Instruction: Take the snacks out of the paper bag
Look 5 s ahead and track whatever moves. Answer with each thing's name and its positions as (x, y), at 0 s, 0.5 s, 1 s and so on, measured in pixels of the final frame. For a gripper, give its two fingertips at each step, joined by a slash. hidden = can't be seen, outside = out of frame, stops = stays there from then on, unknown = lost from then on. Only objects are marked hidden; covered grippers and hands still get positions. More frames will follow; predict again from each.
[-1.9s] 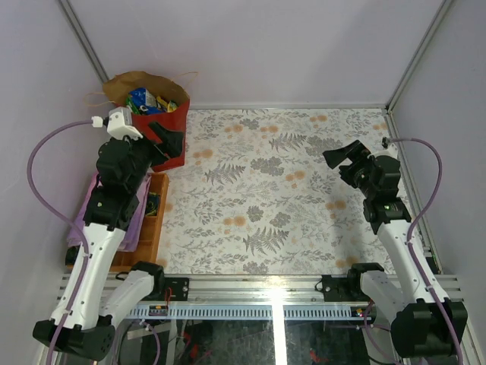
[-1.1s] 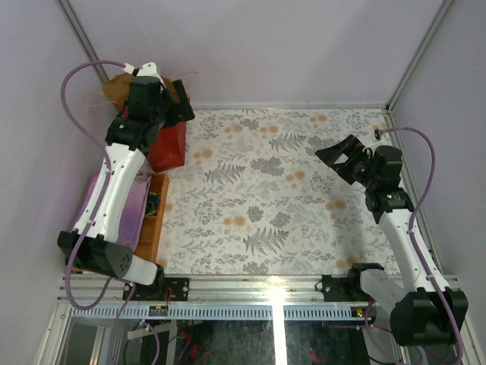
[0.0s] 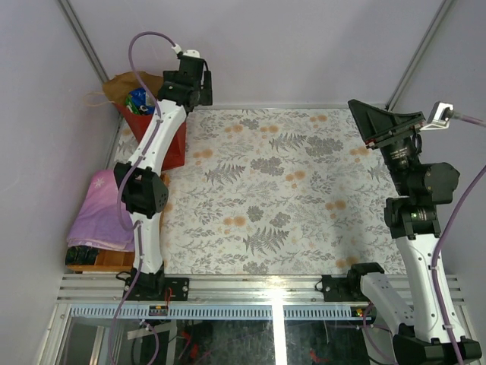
red paper bag: (154, 122) (154, 122) (154, 122) (158, 121) (189, 124) (223, 149) (245, 172) stops
green and yellow candy packet: hidden hidden hidden (174, 109) (205, 120) (242, 147) (270, 181) (270, 182) hidden (265, 185) (265, 184)
blue chip bag: (146, 106) (146, 106) (146, 106) (152, 105) (189, 110) (233, 146) (261, 176) (261, 178) hidden (260, 181) (260, 181)
robot's left gripper: (171, 99)/(197, 98) (166, 98)/(193, 97) (173, 104)/(189, 104) (186, 106)/(186, 106) (228, 145)/(228, 145) (249, 188)/(249, 188) (245, 213)/(265, 226) (268, 207)/(292, 223) (268, 183)/(293, 200) (264, 158)/(289, 173) (276, 167)/(277, 168)
robot's right gripper: (351, 98)/(352, 102) (351, 98)/(341, 106) (354, 98)/(339, 106) (356, 99)/(341, 106) (357, 107)/(341, 112) (365, 113)/(347, 113) (375, 120)/(359, 116) (362, 113)/(349, 112) (356, 105)/(345, 108) (372, 102)/(360, 101) (350, 116)/(349, 124)

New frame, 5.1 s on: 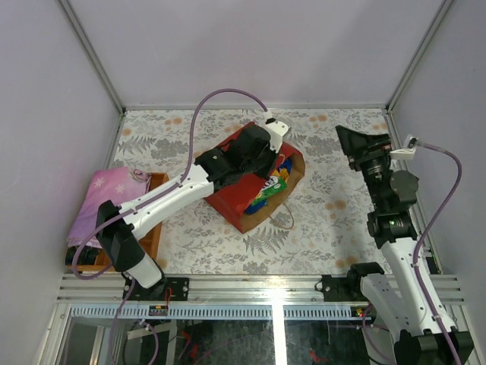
red paper bag: (245, 175) (245, 174) (244, 174) (243, 173) (238, 169) (226, 158) (221, 149) stops
green and yellow candy packet: (265, 183) (264, 182) (263, 182) (262, 181) (257, 176) (244, 162) (238, 152) (237, 153) (237, 154) (237, 152) (238, 148)
blue chip bag: (260, 181) (260, 181) (260, 181) (259, 180) (254, 175) (242, 161) (235, 151) stops
robot's left gripper: (274, 165)/(274, 165) (244, 160)/(244, 160) (240, 157)/(240, 157) (241, 158)/(241, 158) (235, 147)/(235, 147) (235, 120)/(235, 120) (227, 115)/(227, 115) (224, 117)/(224, 117) stops
robot's right gripper: (338, 126)/(343, 137) (297, 198)/(314, 205) (284, 200)/(298, 205) (276, 194)/(282, 196) (260, 189)/(260, 189) (249, 171)/(249, 171) (238, 156)/(250, 161) (254, 155)/(267, 159) (246, 146)/(256, 151) (248, 150)/(251, 152) (248, 147)/(248, 147)

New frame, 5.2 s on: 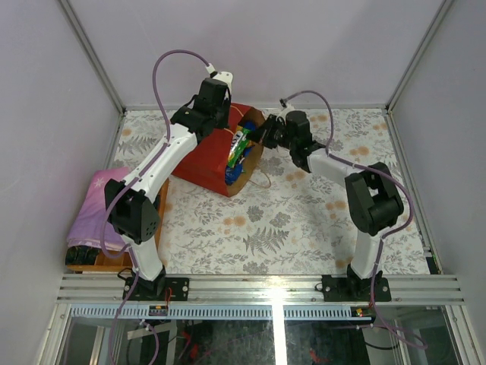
green and yellow candy packet: (238, 146) (255, 138) (322, 120) (346, 124) (349, 135) (355, 132) (363, 125) stops
robot's right gripper: (247, 136)/(247, 136) (258, 124)/(258, 124) (342, 95)/(342, 95) (362, 99)/(362, 99) (361, 150)/(361, 150) (376, 137)/(376, 137) (376, 124)/(381, 143) (295, 103)/(312, 110) (252, 137)/(265, 141) (250, 141)/(257, 143) (249, 142)/(249, 142)

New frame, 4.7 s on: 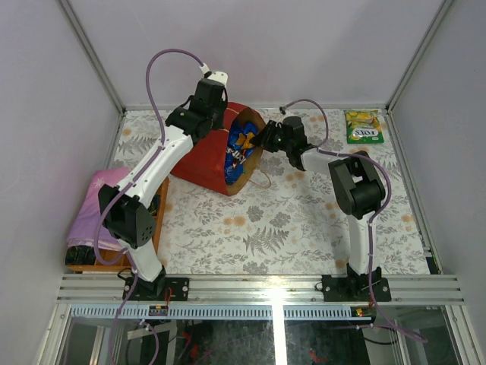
blue chip bag: (237, 151) (243, 145) (267, 126) (323, 108) (323, 124) (307, 142) (307, 142) (310, 144) (324, 132) (328, 131) (328, 131)
robot's left gripper: (213, 118)/(213, 118) (211, 119)/(211, 119) (203, 117)/(203, 117) (203, 117)/(203, 117) (203, 118)/(203, 118) (204, 119)/(204, 119) (207, 121)/(207, 121) (210, 122)/(210, 122) (212, 122)/(212, 122) stops
robot's right gripper: (250, 141)/(253, 142) (247, 138)/(247, 138) (248, 113)/(248, 113) (327, 85)/(327, 85) (309, 114)/(309, 114) (319, 120)/(329, 129) (320, 98)/(328, 100) (302, 138)/(305, 141) (311, 123)/(317, 128) (300, 106)/(313, 113) (247, 152)/(259, 162)

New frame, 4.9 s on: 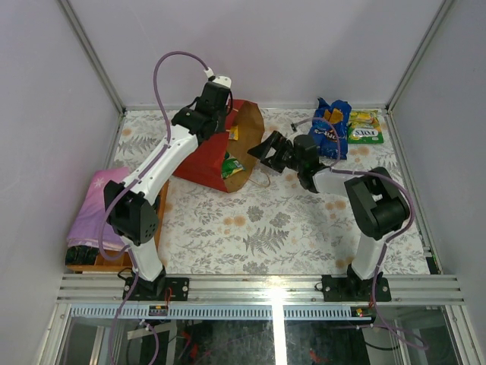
green and yellow candy packet: (229, 165) (229, 165) (229, 165) (229, 165) (228, 165) (228, 165) (248, 152) (288, 133) hidden hidden hidden
robot's right gripper: (249, 151)/(261, 159) (246, 159)/(258, 170) (236, 148)/(248, 163) (236, 164)/(248, 177) (233, 162)/(240, 171) (235, 170)/(235, 170) (248, 145)/(248, 145) (287, 117)/(287, 117) (294, 107)/(294, 107) (291, 117)/(292, 117) (283, 103)/(297, 101)

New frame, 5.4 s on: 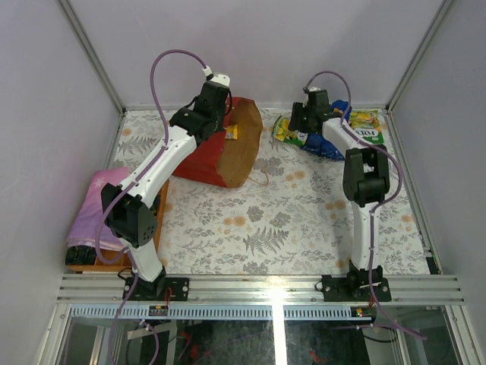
small yellow candy packet: (230, 132) (230, 132) (230, 132) (230, 132) (230, 132) hidden hidden (243, 141) hidden hidden hidden
purple candy packet: hidden hidden hidden hidden hidden hidden hidden (229, 148) (233, 155) (237, 160) (237, 160)
robot's left gripper: (211, 121)/(212, 121) (211, 121)/(212, 121) (211, 122)/(212, 122) (211, 122)/(212, 122) (211, 123)/(212, 123) (214, 123)/(214, 124) (217, 125)/(217, 125) (218, 126)/(218, 126) (219, 129)/(220, 129) (223, 130)/(223, 130) (223, 130)/(223, 130)
robot's right gripper: (289, 128)/(300, 129) (287, 125)/(299, 126) (289, 111)/(304, 116) (240, 139)/(252, 146) (225, 140)/(234, 153) (232, 135)/(240, 147) (235, 135)/(238, 138) (243, 143)/(243, 143) (297, 136)/(297, 136) (394, 159)/(394, 159) (389, 177)/(389, 177)

